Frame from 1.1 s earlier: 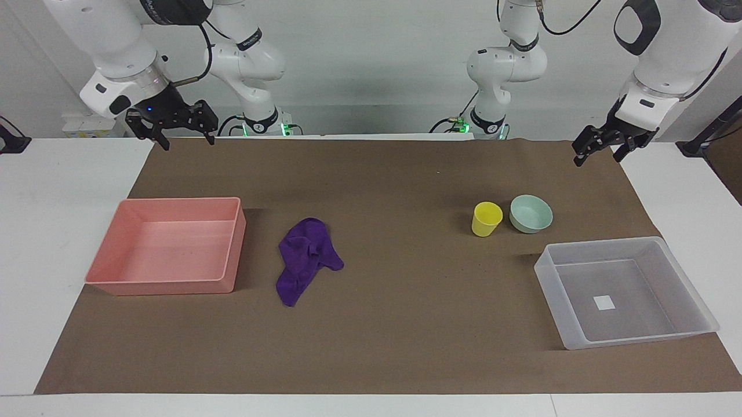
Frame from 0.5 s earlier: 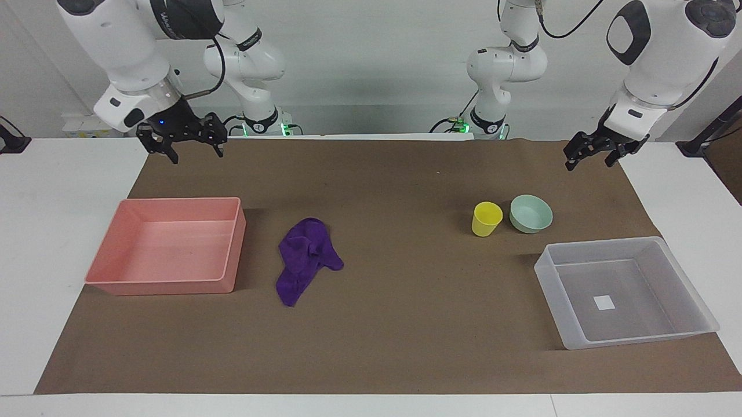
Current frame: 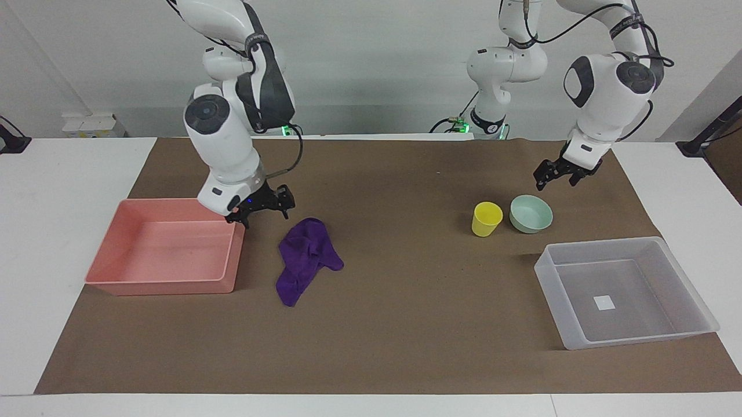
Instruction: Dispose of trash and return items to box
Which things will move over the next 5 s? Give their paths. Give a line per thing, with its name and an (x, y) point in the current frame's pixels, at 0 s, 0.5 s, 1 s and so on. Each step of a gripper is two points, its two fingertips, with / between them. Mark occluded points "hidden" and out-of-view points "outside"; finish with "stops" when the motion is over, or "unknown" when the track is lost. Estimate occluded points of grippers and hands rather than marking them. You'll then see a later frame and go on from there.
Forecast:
purple cloth: (306, 258) (306, 258) (307, 262) (301, 266) (270, 245) (224, 235) (180, 238) (188, 250) stops
mint green bowl: (531, 213) (531, 213) (522, 213) (550, 200) (588, 243) (599, 281) (595, 294) stops
yellow cup: (487, 219) (487, 219) (487, 219) (487, 219) (487, 219) (487, 219) (487, 219) (487, 219) (487, 219) (515, 221) (556, 224)
robot's left gripper: (541, 188)/(572, 183) (525, 209)/(551, 204) (536, 214)/(538, 213) (565, 197)/(567, 197) (607, 239)/(608, 239) (615, 287)/(616, 286) (612, 287)/(627, 280) (548, 215)/(578, 208) (487, 208)/(512, 201) (493, 214)/(498, 213) (552, 212)/(552, 212)
robot's right gripper: (248, 225)/(284, 216) (290, 248)/(320, 241) (300, 255)/(320, 250) (301, 250)/(304, 249) (273, 225)/(276, 224) (201, 216)/(204, 216) (175, 225)/(178, 225) (170, 227)/(191, 229) (179, 209)/(217, 208) (182, 172)/(222, 168) (187, 159)/(227, 154)

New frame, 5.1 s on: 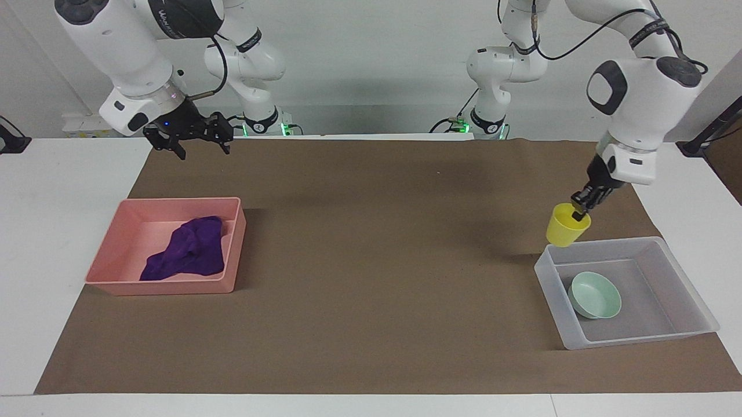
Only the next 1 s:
yellow cup: (567, 225) (597, 270) (598, 286)
robot's left gripper: (579, 218)/(580, 218) (612, 268)/(613, 268) (608, 270)/(610, 268)

